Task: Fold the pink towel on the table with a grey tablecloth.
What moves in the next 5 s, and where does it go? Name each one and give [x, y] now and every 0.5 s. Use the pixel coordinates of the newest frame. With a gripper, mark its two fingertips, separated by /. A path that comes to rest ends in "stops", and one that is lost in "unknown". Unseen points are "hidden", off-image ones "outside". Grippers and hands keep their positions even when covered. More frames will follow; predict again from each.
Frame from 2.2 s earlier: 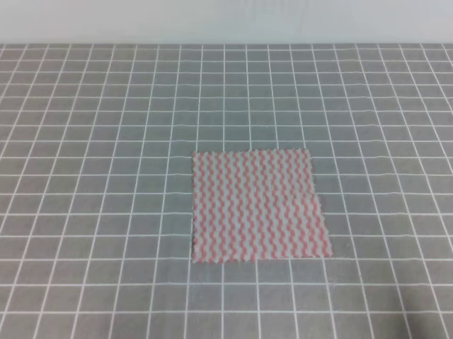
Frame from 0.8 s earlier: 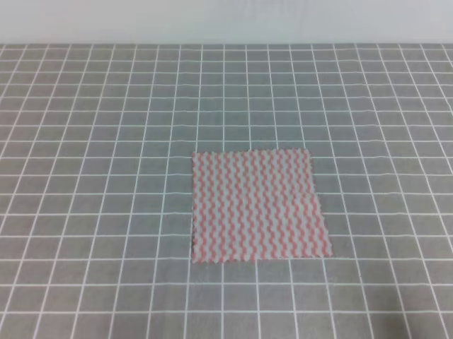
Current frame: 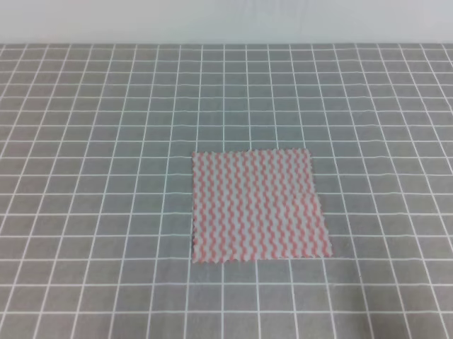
left gripper: outside outside outside outside [70, 252]/[66, 223] [152, 251]/[134, 225] [158, 254]/[139, 232] [158, 253]/[141, 230] [156, 255]/[144, 229] [154, 257]/[147, 227] [155, 258]/[151, 228]
right gripper: outside outside outside [405, 213]/[425, 229] [347, 225]/[377, 230] [307, 238]/[331, 249] [297, 234]/[321, 246] [292, 225]/[319, 237] [296, 228]/[320, 244] [300, 233]/[320, 249] [309, 235]/[321, 245]

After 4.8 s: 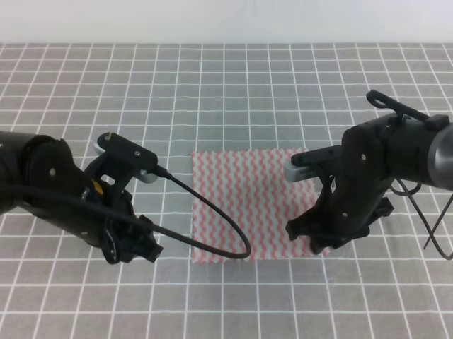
pink zigzag towel: [256, 205] [256, 202] [253, 197] [251, 193] [249, 190] [251, 183] [252, 181] [253, 180] [253, 178] stops
left gripper: [154, 257]/[147, 227] [157, 261]/[155, 229] [195, 276]/[206, 246] [209, 281]/[221, 253] [215, 282]/[226, 255] [222, 244]/[225, 215] [223, 221]/[226, 195] [220, 213]/[217, 192] [218, 202]/[213, 188] [219, 199]/[213, 186] [217, 195]/[211, 183]
right gripper: [306, 239]/[318, 250] [313, 229]/[325, 237] [307, 205]/[318, 211] [305, 193]/[316, 198] [304, 185]/[316, 189] [304, 183]/[316, 187] [299, 177]/[310, 180] [293, 177]/[304, 180] [290, 176]/[302, 180] [291, 167]/[302, 170] [289, 164]/[300, 167]

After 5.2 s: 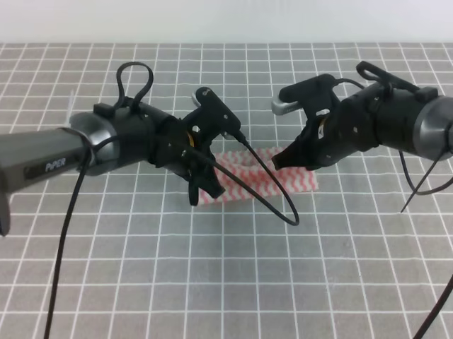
left gripper: [216, 193]/[210, 182] [222, 180]/[214, 169] [222, 181]/[215, 170] [222, 182]/[215, 171] [221, 182]/[214, 170] [215, 175]/[208, 161] [214, 169]/[209, 145] [222, 178]/[214, 156] [227, 184]/[217, 162] stops
right gripper: [288, 164]/[299, 167] [290, 158]/[301, 161] [290, 156]/[301, 159] [290, 153]/[301, 156] [288, 151]/[301, 155] [286, 149]/[306, 156] [295, 141]/[316, 153] [291, 148]/[309, 167] [288, 152]/[304, 175] [288, 152]/[304, 174] [285, 149]/[302, 167]

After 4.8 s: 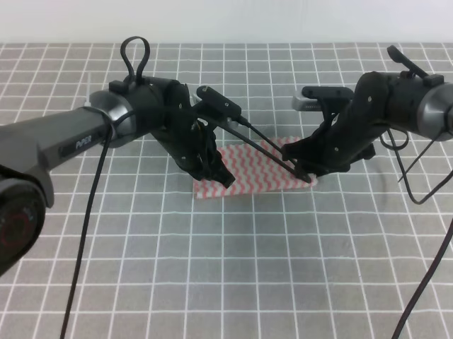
pink zigzag towel: [254, 168] [251, 167] [243, 168] [236, 168] [229, 169] [222, 169] stops
left gripper: [227, 184]/[217, 162] [227, 185]/[217, 163] [227, 185]/[217, 163] [224, 179]/[212, 160] [210, 148]/[190, 143] [207, 134]/[187, 130] [207, 133]/[187, 129] [206, 133]/[186, 130] [205, 133]/[184, 130] [190, 125]/[171, 115] [167, 110]/[151, 89]
right gripper: [287, 153]/[303, 173] [282, 143]/[299, 158] [271, 133]/[283, 147] [262, 132]/[269, 147] [253, 132]/[258, 147] [219, 138]/[225, 152] [207, 157]/[212, 173] [201, 153]/[197, 169] [208, 158]/[201, 179] [241, 138]/[238, 163] [286, 98]/[290, 123]

